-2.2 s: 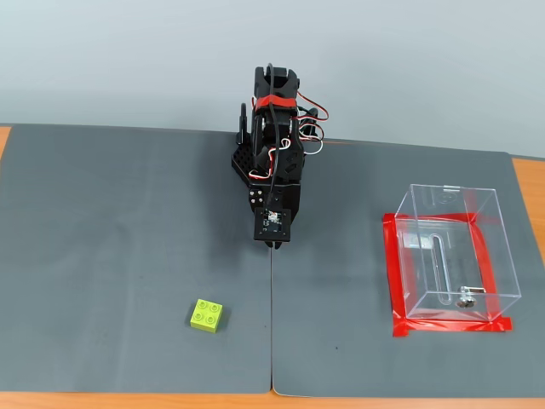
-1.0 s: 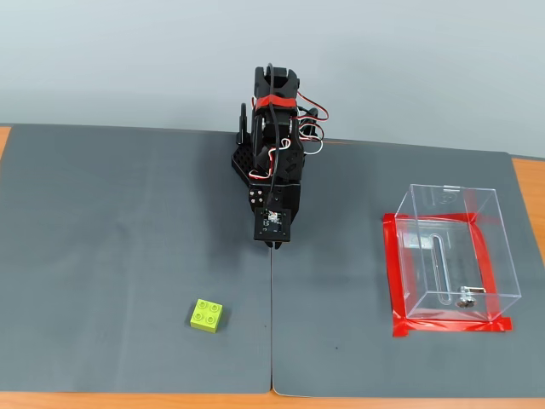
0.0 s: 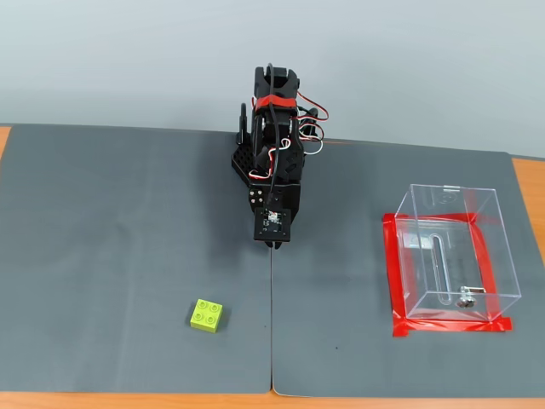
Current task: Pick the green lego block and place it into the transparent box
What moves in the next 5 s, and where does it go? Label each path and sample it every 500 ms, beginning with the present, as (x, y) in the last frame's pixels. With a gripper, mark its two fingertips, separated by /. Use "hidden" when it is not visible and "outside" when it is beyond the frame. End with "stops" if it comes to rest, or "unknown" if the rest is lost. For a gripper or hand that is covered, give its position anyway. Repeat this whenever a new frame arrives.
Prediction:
gripper: (271, 249)/(271, 249) (271, 249)/(271, 249) (277, 249)/(276, 249) (283, 246)/(282, 246) (278, 256)/(277, 256) (236, 279)/(235, 279) (211, 300)/(191, 293) (223, 305)/(187, 296) (230, 314)/(194, 306) (226, 321)/(191, 313) (224, 323)/(190, 314)

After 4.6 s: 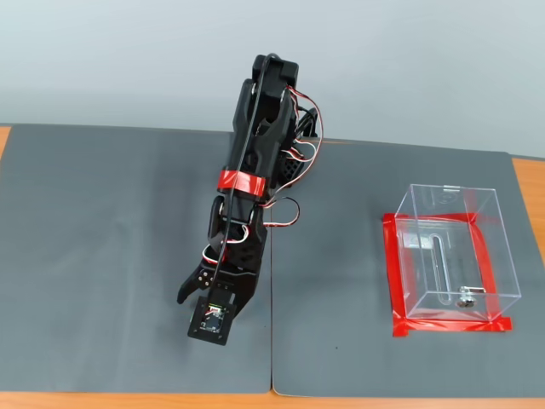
green lego block: (206, 315) (206, 316) (207, 316) (198, 306) (187, 294) (219, 276) (316, 250) (412, 224) (467, 220) (458, 249) (449, 277)
gripper: (226, 321)/(191, 313) (221, 322)/(187, 313) (222, 323)/(204, 318) (222, 323)/(207, 319) (203, 309)/(186, 304) (210, 285)/(191, 280) (373, 269)/(356, 274) (467, 211)/(459, 222) (471, 209)/(465, 221) (474, 214)/(465, 234) (474, 216)/(467, 232)

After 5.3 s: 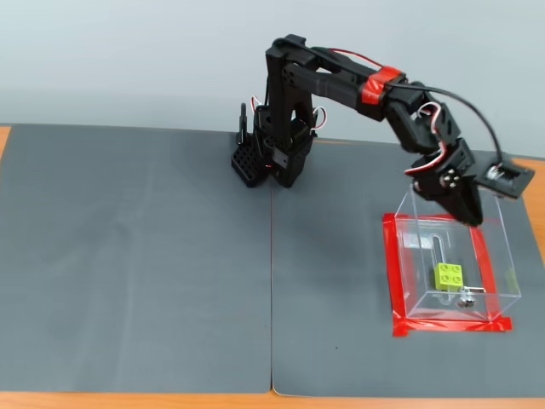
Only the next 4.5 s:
gripper: (481, 224)/(481, 225) (438, 220)/(438, 220) (316, 205)/(315, 205) (285, 190)/(285, 190) (280, 218)/(280, 218) (270, 261)/(270, 261) (271, 245)/(271, 245) (279, 240)/(279, 240) (278, 240)/(278, 240) unknown

